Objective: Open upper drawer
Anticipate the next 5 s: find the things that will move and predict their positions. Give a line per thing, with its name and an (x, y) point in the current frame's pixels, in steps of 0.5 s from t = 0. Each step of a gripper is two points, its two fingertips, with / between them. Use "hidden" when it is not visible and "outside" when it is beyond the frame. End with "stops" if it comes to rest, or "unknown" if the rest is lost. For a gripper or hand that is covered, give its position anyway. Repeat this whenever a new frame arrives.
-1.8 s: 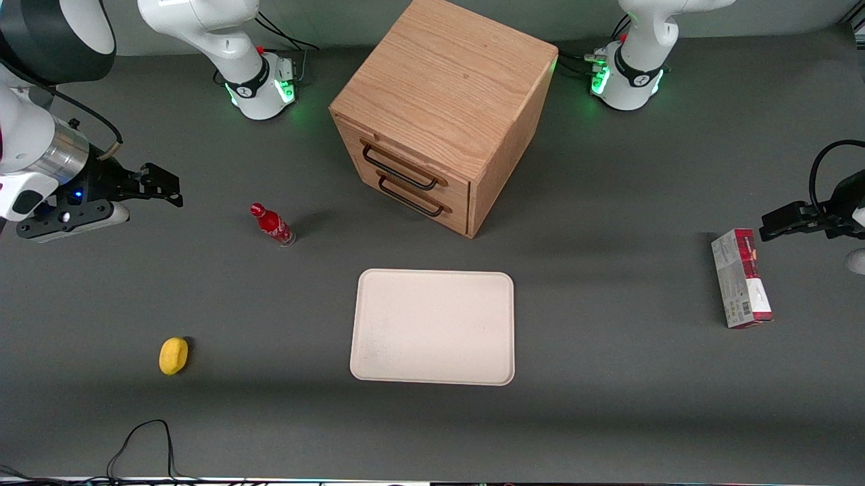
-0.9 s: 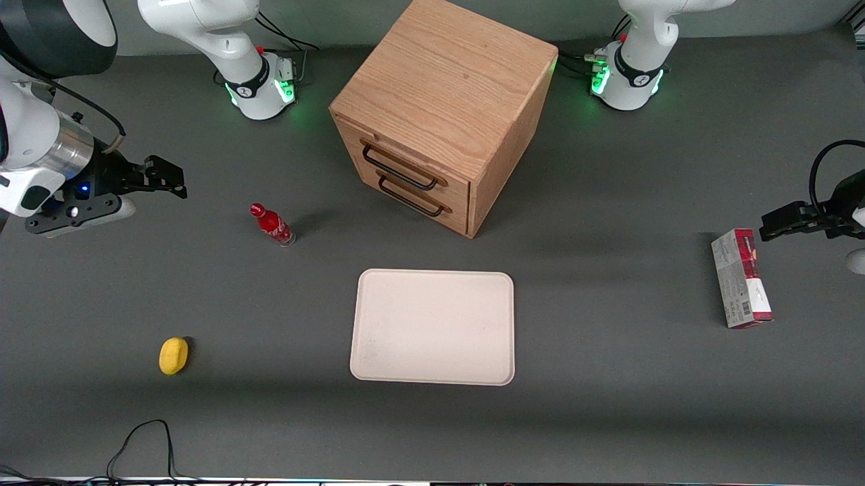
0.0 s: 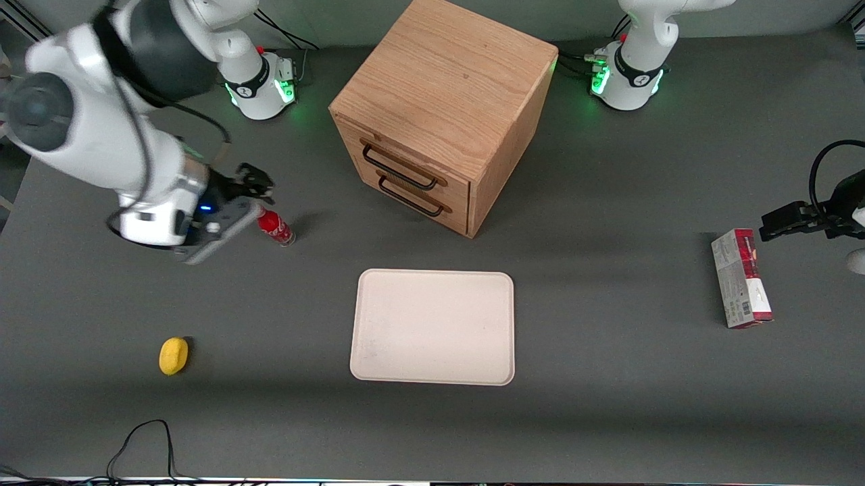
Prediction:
upper wooden drawer: (434, 120) (434, 120) (434, 120) (434, 120) (434, 120) (434, 120) (432, 124) (428, 131) (421, 142) (412, 156) (404, 169)
gripper: (228, 233)/(268, 202) (319, 237)/(342, 195) (366, 222)/(382, 180) (376, 220)/(394, 181) (378, 219)/(397, 181) (388, 209)/(407, 173) (382, 211)/(401, 175) (375, 217)/(394, 181) (364, 230)/(383, 194) (354, 247)/(375, 212) (342, 270)/(363, 234)

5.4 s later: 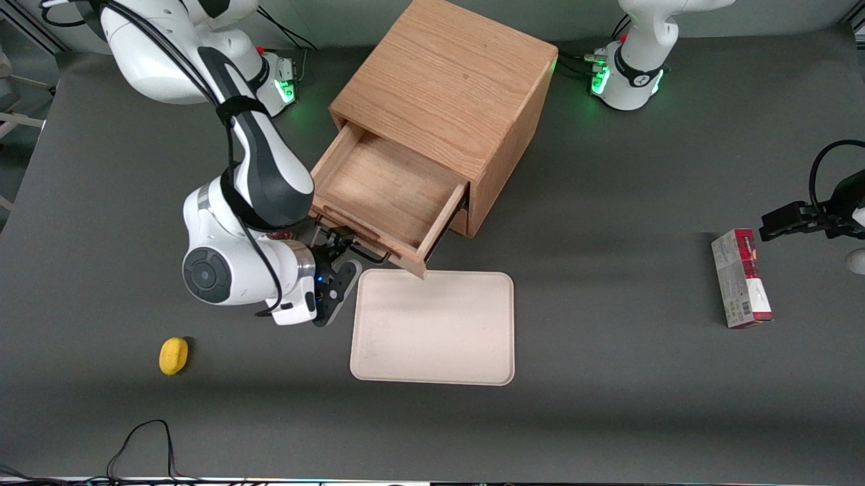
upper wooden drawer: (396, 180) (383, 197) (376, 208) (372, 213) stops
gripper: (335, 281)/(356, 245) (321, 299)/(342, 263) (308, 308)/(330, 273) (304, 316)/(327, 281) (300, 321)/(323, 286) (294, 322)/(317, 286) (268, 307)/(294, 271) (191, 278)/(225, 243) (175, 230)/(217, 211) (164, 224)/(208, 209) (158, 216)/(203, 202)

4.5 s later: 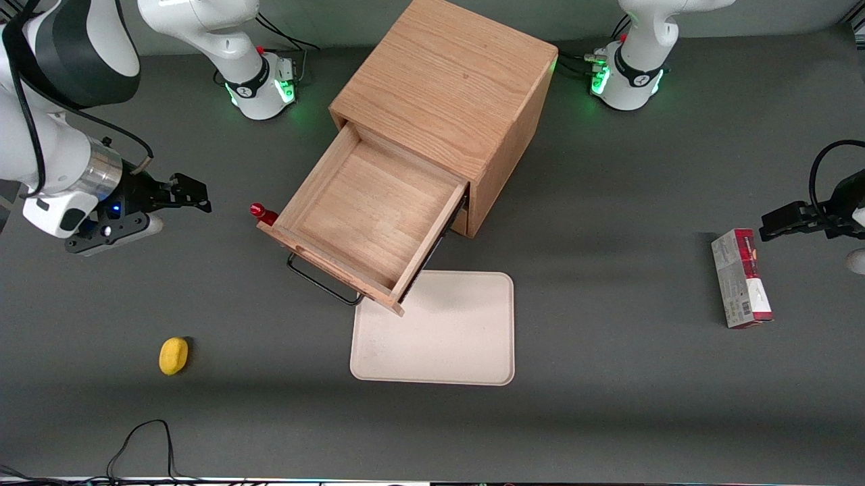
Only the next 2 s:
gripper: (164, 224)/(208, 209) (158, 215)/(203, 202) (143, 209)/(188, 197) (134, 203)/(182, 190) unknown

